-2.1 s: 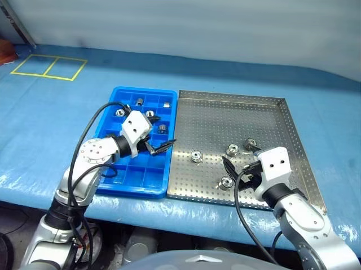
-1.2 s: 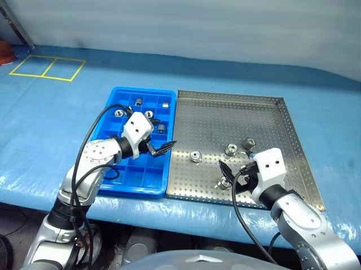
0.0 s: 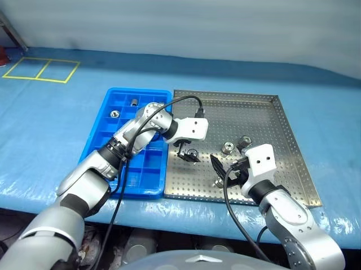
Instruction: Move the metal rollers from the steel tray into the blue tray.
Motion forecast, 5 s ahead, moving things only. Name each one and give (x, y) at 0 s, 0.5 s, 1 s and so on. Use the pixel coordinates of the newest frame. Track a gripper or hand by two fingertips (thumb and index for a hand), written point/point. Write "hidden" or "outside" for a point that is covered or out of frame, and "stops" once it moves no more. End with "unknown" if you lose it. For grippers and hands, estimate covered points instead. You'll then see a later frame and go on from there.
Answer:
silver metal roller: (192, 155) (191, 156) (177, 132) (159, 102) (142, 93) hidden hidden (105, 141) (99, 143) stops
silver metal roller: (228, 148) (226, 148) hidden hidden (233, 150) (235, 150) (235, 150) (226, 147) (221, 141) (225, 122) hidden
silver metal roller: (221, 182) (219, 181) (221, 182) (222, 182) (225, 183) hidden hidden (219, 180) (215, 177) stops
dark steel roller: (245, 142) (243, 141) (245, 142) (247, 143) (251, 144) (252, 145) (251, 144) (242, 141) (235, 138) stops
large steel roller: hidden hidden hidden (265, 174) (268, 176) (269, 177) (270, 178) hidden (254, 167) hidden hidden
left gripper: (200, 137)/(201, 161) (193, 146)/(188, 165) (177, 125)/(176, 141) (157, 97)/(163, 108) (139, 90)/(152, 94) (138, 91)/(161, 96) (151, 99)/(177, 105) (217, 127)/(225, 148) (223, 135)/(228, 154) (221, 134)/(225, 154) (220, 132)/(224, 152)
right gripper: (210, 154)/(237, 146) (208, 152)/(235, 145) (198, 150)/(223, 140) (185, 147)/(209, 134) (175, 148)/(197, 133) (177, 150)/(199, 136) (185, 153)/(207, 141) (216, 164)/(243, 157) (219, 164)/(248, 159) (216, 160)/(244, 155) (215, 159)/(244, 154)
human hand: outside outside outside outside outside outside outside outside (229, 143)/(227, 130) (227, 128)/(225, 117) (258, 136)/(255, 130)

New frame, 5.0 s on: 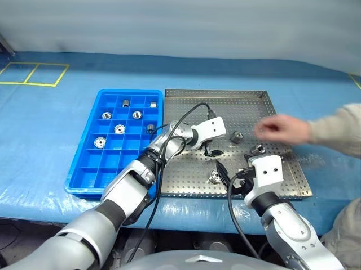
silver metal roller: hidden (217, 125) (215, 125) (215, 125) (214, 125) (205, 133) (191, 146) (192, 147) (193, 147) (190, 133) (164, 117)
dark steel roller: (236, 138) (237, 138) (237, 137) (236, 137) (235, 136) (234, 136) (234, 136) (235, 136) (235, 136) (236, 136) (248, 142)
left gripper: (220, 132)/(224, 152) (218, 108)/(230, 122) (205, 112)/(215, 122) (203, 108)/(218, 117) (206, 83)/(230, 94) (209, 81)/(232, 95) (211, 108)/(224, 121) (198, 119)/(208, 137) (196, 134)/(202, 150) (190, 127)/(198, 137) (162, 112)/(173, 117)
right gripper: (215, 159)/(244, 154) (215, 160)/(242, 154) (213, 162)/(240, 156) (212, 162)/(239, 155) (212, 163)/(240, 158) (213, 164)/(241, 160) (212, 164)/(240, 160) (211, 163)/(239, 158) (210, 163)/(237, 158) (206, 157)/(232, 151) (185, 150)/(208, 137)
human hand: (258, 136)/(255, 130) outside outside outside (218, 129)/(213, 113) (229, 140)/(223, 130) (246, 159)/(239, 157) outside outside outside outside

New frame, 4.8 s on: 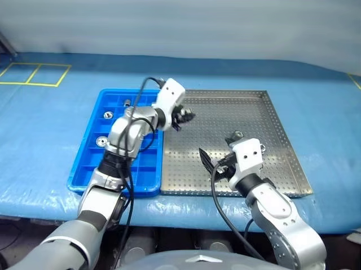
silver metal roller: (102, 142) hidden hidden hidden (102, 141) (98, 143) (97, 143) (96, 144) (115, 136) (138, 128) (161, 123)
silver metal roller: (187, 114) (130, 121) (132, 135) (134, 148) hidden hidden hidden (111, 158) (128, 151) (148, 144) (169, 141)
silver metal roller: (218, 175) hidden hidden hidden (218, 177) (215, 175) (212, 173) (209, 164) (163, 129) (126, 124) (122, 142)
dark steel roller: (237, 137) (263, 149) (263, 149) (262, 148) (247, 141) (235, 135) (233, 134) (231, 133) (251, 142) (273, 154) (299, 172)
large steel roller: hidden (279, 183) (278, 183) (277, 182) (263, 172) (252, 164) (250, 163) (249, 161) (267, 173) (287, 189) (308, 210)
left gripper: (185, 108)/(195, 115) (126, 117)/(139, 121) (130, 118)/(148, 128) (134, 119)/(156, 134) (189, 130)/(193, 150) (214, 152)/(206, 173) (214, 159)/(208, 176) (214, 157)/(210, 171) (163, 124)/(169, 133) (122, 120)/(134, 123) (116, 138)/(129, 140)
right gripper: (199, 148)/(225, 138) (164, 153)/(183, 135) (170, 154)/(190, 138) (176, 156)/(197, 141) (205, 166)/(230, 159) (214, 171)/(242, 166) (213, 169)/(241, 165) (210, 167)/(238, 161) (183, 163)/(204, 148) (160, 165)/(175, 142) (148, 175)/(163, 150)

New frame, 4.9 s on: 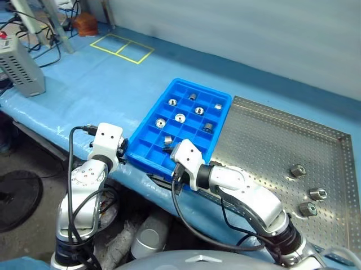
silver metal roller: (160, 123) (163, 123) (166, 123) (155, 124) hidden (102, 140) (102, 140) (103, 139) (103, 139) (103, 139) (111, 136)
silver metal roller: (168, 141) (171, 140) (173, 140) (162, 141) (143, 145) (120, 153) (116, 154) (117, 154) (117, 154) (117, 154) (124, 151)
silver metal roller: (120, 143) (128, 140) (135, 137) hidden hidden (89, 173) (89, 173) (89, 172) (90, 172) (90, 172) (96, 168)
dark steel roller: (298, 171) (301, 174) (305, 177) (292, 166) (270, 152) (243, 140) hidden (202, 115) (200, 133) (197, 138) (204, 138)
large steel roller: (308, 209) (311, 213) (313, 216) (303, 204) (284, 186) hidden hidden hidden (256, 163) (256, 163) (262, 169)
left gripper: (115, 139)/(127, 141) (122, 136)/(135, 138) (130, 133)/(143, 136) (134, 136)/(153, 144) (162, 108)/(183, 122) (200, 131)/(214, 155) (209, 152)/(221, 178) (207, 149)/(221, 174) (207, 148)/(221, 173) (200, 141)/(215, 164) (184, 141)/(201, 163)
right gripper: (147, 175)/(162, 150) (149, 177)/(165, 152) (151, 179)/(167, 155) (154, 177)/(170, 153) (189, 151)/(214, 140) (224, 136)/(259, 138) (237, 126)/(273, 134) (230, 123)/(264, 129) (227, 122)/(258, 127) (212, 120)/(244, 123) (192, 125)/(223, 126)
human hand: outside outside outside outside outside (352, 164)/(349, 156) (243, 138)/(232, 126) (210, 122)/(203, 114) (205, 105)/(200, 99) outside outside

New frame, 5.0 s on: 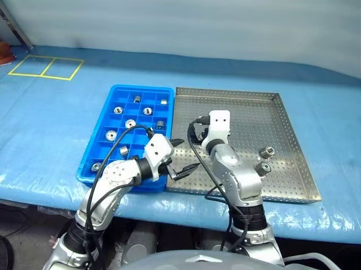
silver metal roller: (111, 136) (112, 135) (112, 135) (119, 132) (135, 127) (147, 124) (147, 124) (138, 126) (120, 132) (104, 137) (105, 137)
silver metal roller: (124, 151) (125, 150) (125, 150) hidden hidden (158, 140) (155, 141) (148, 143) (132, 147) (117, 152) (118, 151)
silver metal roller: (96, 168) (98, 167) (98, 167) (104, 162) (118, 155) hidden (129, 151) (124, 154) (109, 162) (95, 169) (96, 169)
dark steel roller: (204, 138) (204, 140) (206, 127) (186, 114) (167, 115) (171, 123) (176, 127) (169, 131) (153, 135) (138, 137) (139, 137)
large steel roller: (262, 169) (264, 170) (264, 170) (270, 175) (285, 187) (297, 198) (296, 197) (288, 190) (283, 184) hidden hidden
left gripper: (184, 141)/(201, 163) (187, 143)/(202, 167) (187, 136)/(203, 159) (172, 135)/(191, 155) (160, 136)/(181, 153) (163, 137)/(184, 153) (169, 139)/(191, 158) (180, 144)/(200, 166) (197, 149)/(214, 175) (209, 152)/(224, 181) (210, 153)/(225, 182)
right gripper: (192, 125)/(223, 126) (195, 136)/(218, 137) (199, 124)/(215, 124) (180, 112)/(193, 110) (160, 115)/(173, 111) (165, 124)/(178, 118) (169, 126)/(185, 121) (175, 123)/(198, 119) (206, 123)/(238, 126) (244, 134)/(281, 144) (246, 142)/(283, 154)

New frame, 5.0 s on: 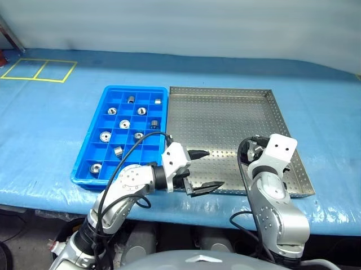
silver metal roller: (105, 137) (105, 137) (106, 136) (107, 136) (113, 133) (125, 129) (136, 127) (134, 127) (115, 133) (109, 135) (109, 135)
silver metal roller: (118, 151) (118, 151) (119, 151) (120, 151) (125, 149) (137, 145) (146, 143) (144, 143) (127, 148) (122, 150) (122, 150)
silver metal roller: (96, 169) (96, 169) (97, 168) (97, 168) (102, 165) (113, 159) (122, 155) (121, 155) (103, 163) (98, 166) (98, 166)
dark steel roller: (139, 137) (139, 137) (140, 136) (140, 136) (146, 135) (157, 133) (167, 133) (165, 133) (148, 135) (142, 136) (142, 136)
large steel roller: hidden (256, 165) (256, 165) (244, 162) (216, 140) (189, 137) (180, 148) (173, 153) (158, 153) (153, 151) (153, 151)
left gripper: (210, 153)/(225, 182) (208, 151)/(223, 180) (207, 152)/(223, 180) (205, 151)/(221, 179) (187, 139)/(206, 164) (168, 138)/(189, 161) (162, 148)/(183, 169) (169, 151)/(187, 173) (181, 150)/(197, 174) stops
right gripper: (246, 142)/(283, 154) (249, 152)/(282, 164) (249, 157)/(272, 166) (238, 158)/(255, 161) (209, 137)/(224, 136) (182, 138)/(197, 131) (172, 152)/(187, 143) (195, 128)/(224, 124) (249, 123)/(287, 133) (261, 133)/(293, 148) (259, 138)/(281, 154)

